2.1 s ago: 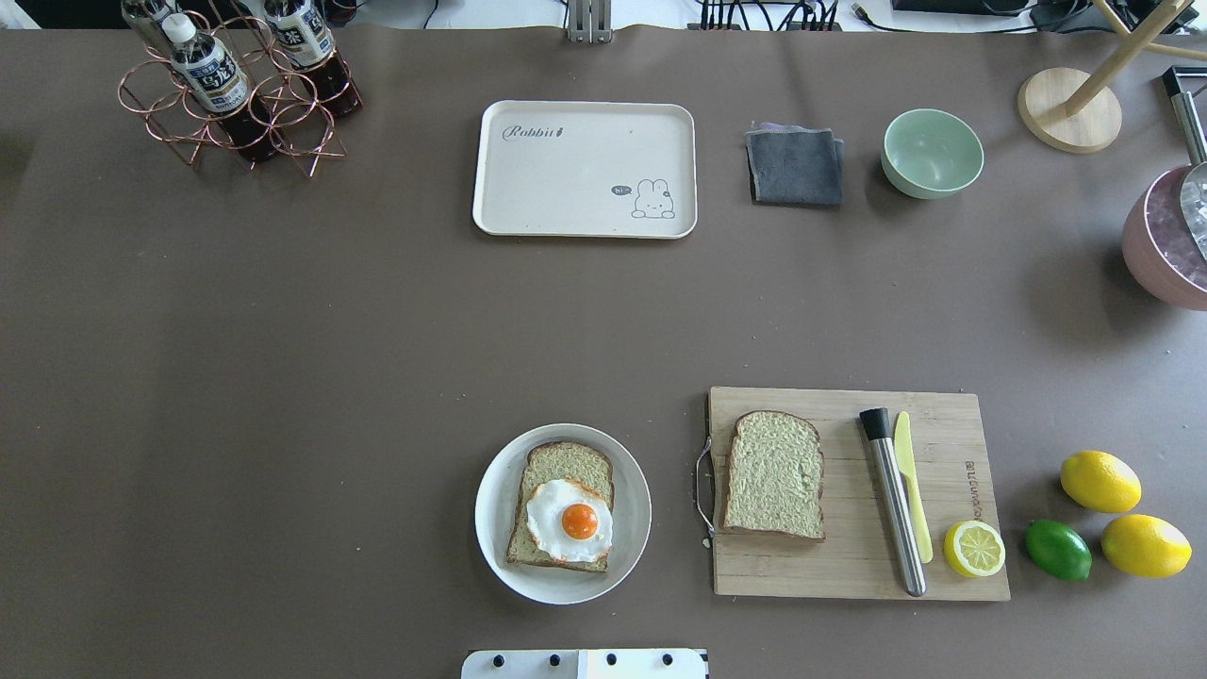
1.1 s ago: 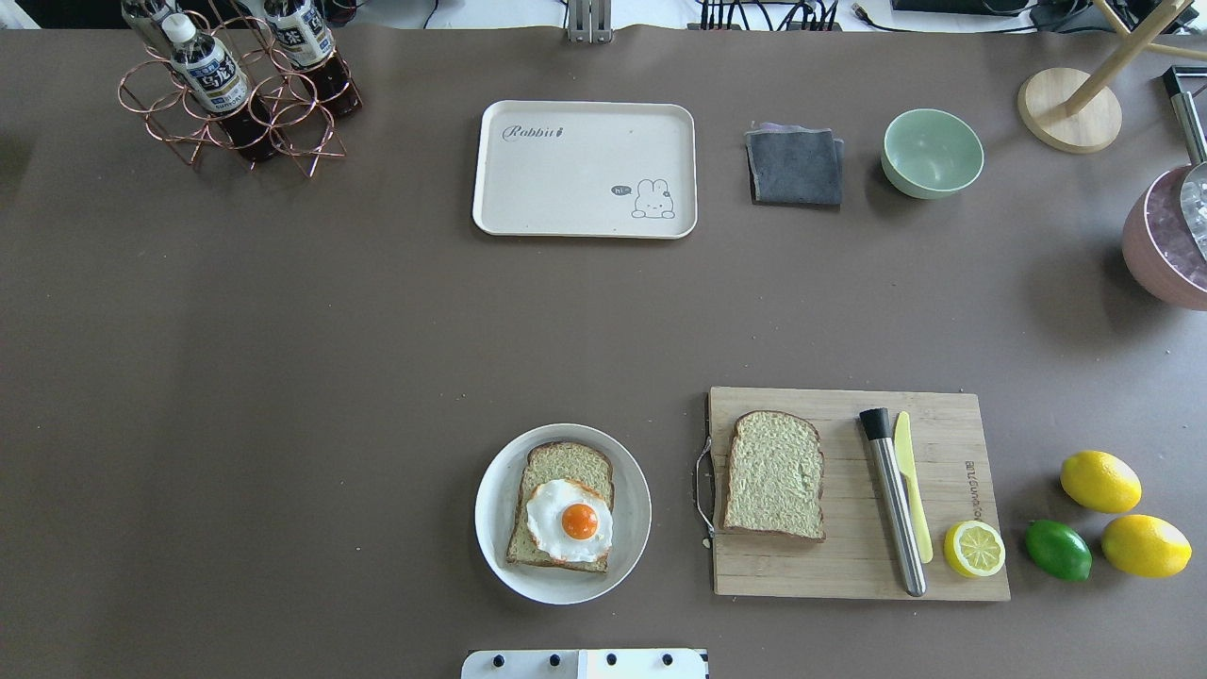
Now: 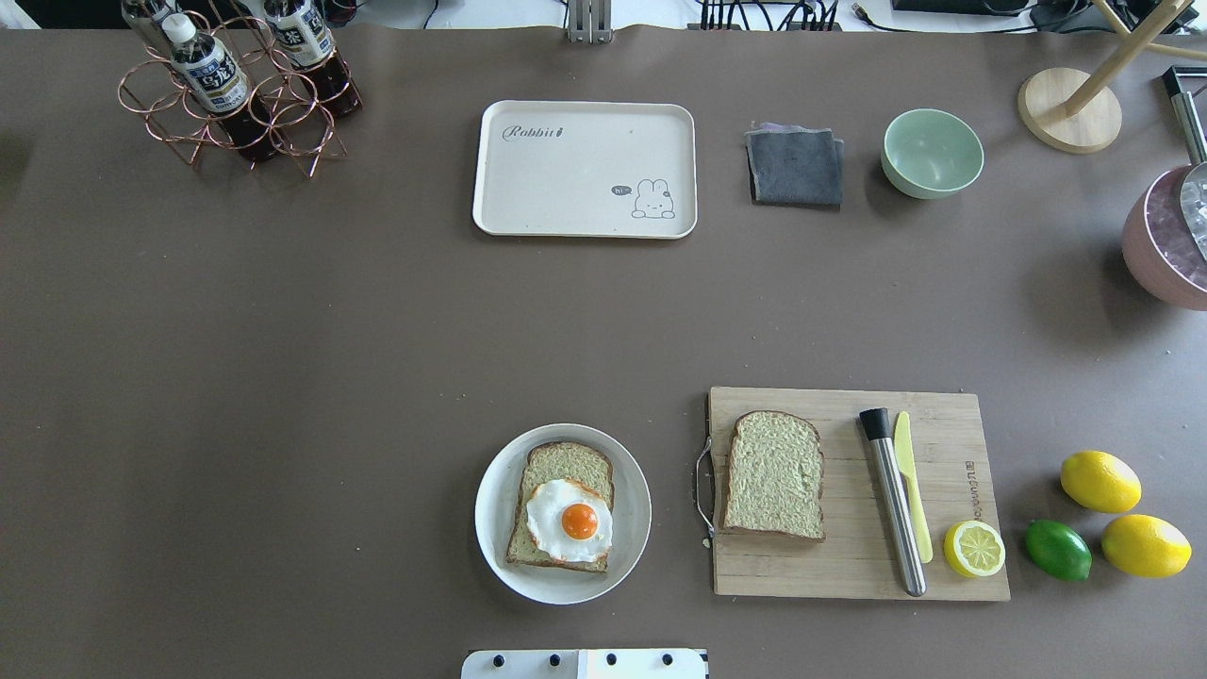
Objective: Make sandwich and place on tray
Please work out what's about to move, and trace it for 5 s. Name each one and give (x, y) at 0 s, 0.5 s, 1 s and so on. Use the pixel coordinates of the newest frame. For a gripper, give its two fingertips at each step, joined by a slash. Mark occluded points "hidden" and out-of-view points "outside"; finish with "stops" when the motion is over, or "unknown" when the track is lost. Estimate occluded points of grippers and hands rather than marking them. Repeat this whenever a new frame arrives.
robot's left gripper: outside outside outside/(11, 147) (193, 143)/(255, 153) (352, 234)/(419, 237) (417, 283)/(485, 285) (423, 289)/(492, 291) stops
robot's right gripper: outside outside outside outside (1045, 293)/(1111, 306) (898, 381)/(964, 403) (814, 470)/(880, 493) (786, 502)/(844, 518) (783, 503)/(831, 516) (787, 508)/(824, 518) (785, 512)/(817, 521)

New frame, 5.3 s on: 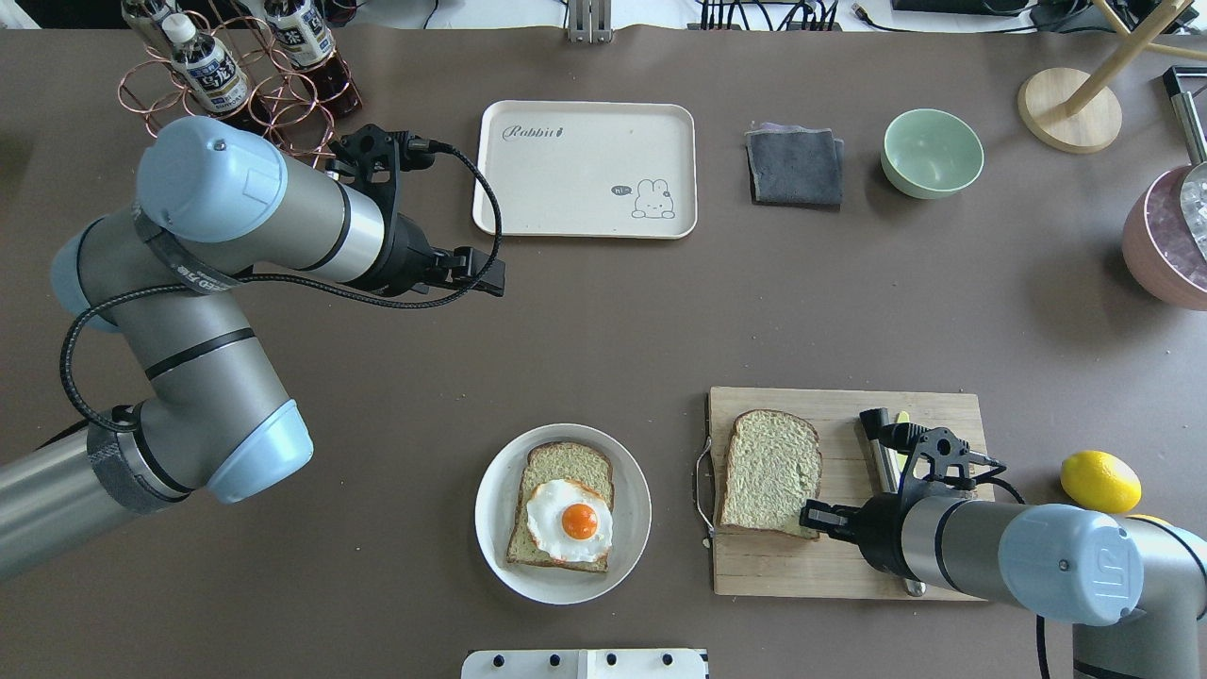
plain bread slice: (771, 473) (750, 452) (729, 431) (669, 457) (604, 490) (562, 508) (553, 503) stops
robot's left gripper: (430, 284)/(499, 287) (431, 283)/(500, 286) (431, 284)/(500, 287) (425, 286)/(493, 289) (424, 288)/(493, 291) (428, 287)/(497, 290) (429, 285)/(498, 288) (430, 285)/(499, 288) (432, 286)/(500, 289) (432, 299)/(500, 302) (431, 329)/(499, 332)
robot's right gripper: (790, 515)/(806, 519) (795, 497)/(797, 498) (767, 468)/(770, 469) (658, 495)/(661, 495) (607, 548)/(610, 548) (590, 552)/(593, 552) (579, 547)/(582, 547) (585, 540)/(589, 540) (583, 502)/(635, 504) (688, 404)/(755, 417) (877, 306)/(948, 309)

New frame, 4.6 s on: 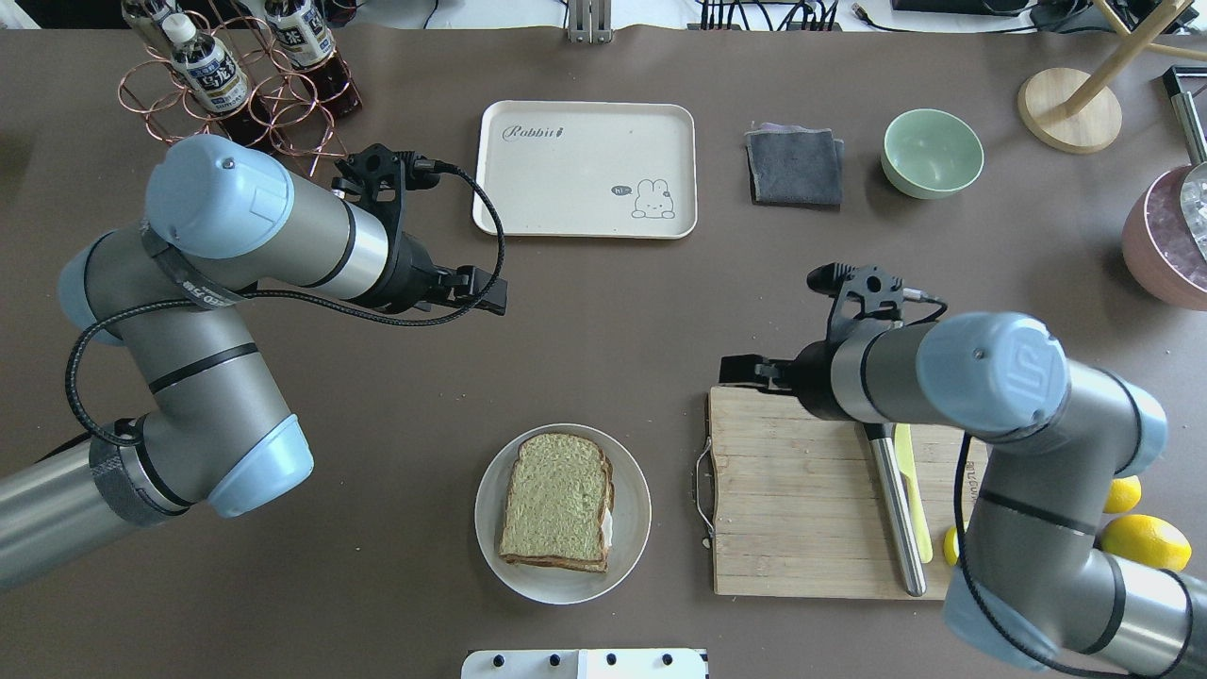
plain bread slice: (554, 500) (554, 500) (554, 500) (554, 500) (554, 500) (554, 500) (554, 500) (564, 506) (578, 479) (584, 403) (581, 291)
round white plate: (562, 513) (562, 513) (562, 513) (562, 513) (562, 513) (562, 513) (562, 513) (572, 517) (585, 488) (591, 412) (589, 300)
bread slice with egg topping: (560, 507) (560, 507) (560, 507) (560, 507) (560, 507) (560, 507) (560, 507) (570, 512) (583, 486) (587, 411) (585, 300)
fried egg: (570, 521) (570, 521) (570, 521) (570, 521) (570, 521) (570, 521) (570, 521) (578, 525) (591, 498) (597, 421) (594, 308)
robot's left gripper: (432, 301)/(500, 305) (433, 338)/(501, 340) (440, 394)/(508, 396) (427, 438)/(487, 440) (444, 466)/(489, 468) (462, 491)/(494, 494) (471, 506)/(495, 508) (490, 508)/(494, 509) (500, 491)/(501, 492) (506, 418)/(507, 418) (507, 297)/(508, 297)
robot's right gripper: (715, 387)/(782, 399) (911, 298)/(983, 297) (1119, 263)/(1197, 252) outside outside outside stops

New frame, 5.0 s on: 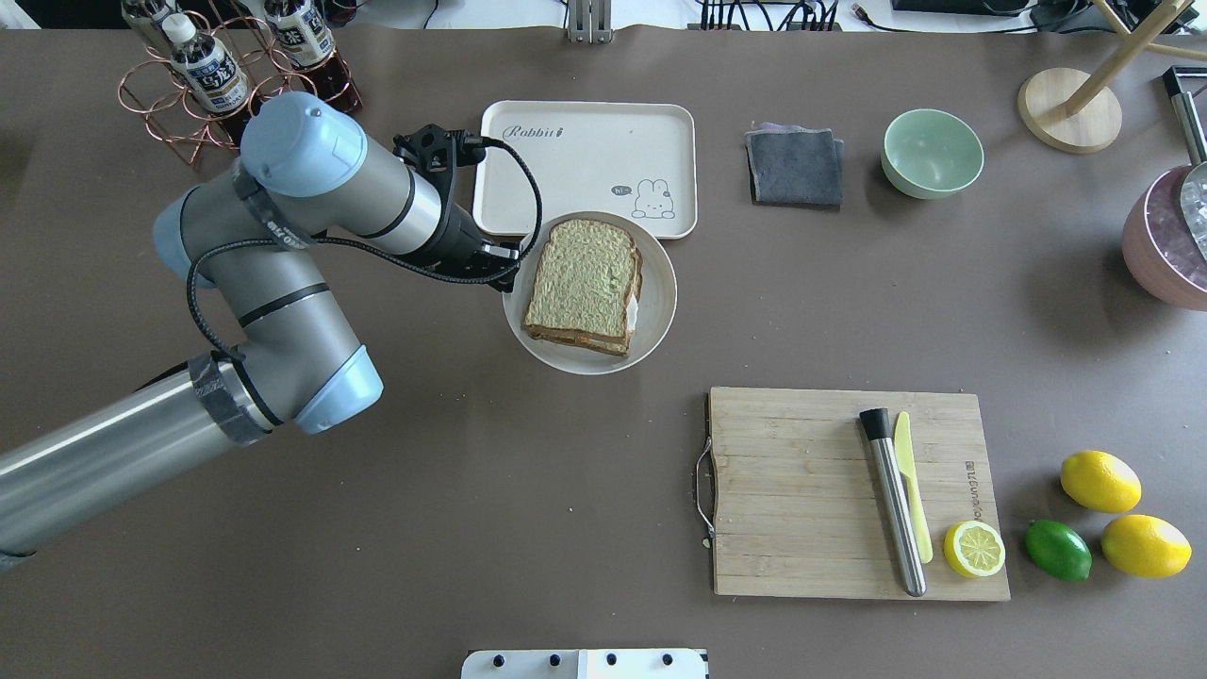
plain bread slice: (581, 283) (586, 205) (585, 149) (576, 135) (570, 143) stops
round white plate: (588, 292) (592, 214) (590, 158) (582, 146) (579, 157) stops
bread slice with egg topping: (585, 292) (588, 217) (587, 162) (580, 148) stops
fried egg: (594, 300) (597, 222) (594, 166) (586, 151) stops
robot's left gripper: (507, 289)/(509, 289) (513, 195)/(514, 195) (515, 148)/(517, 148) (506, 134)/(507, 134) (519, 147)/(539, 148) (493, 144)/(555, 146) (398, 136)/(464, 136) (185, 88)/(247, 96) outside/(9, 58) outside outside

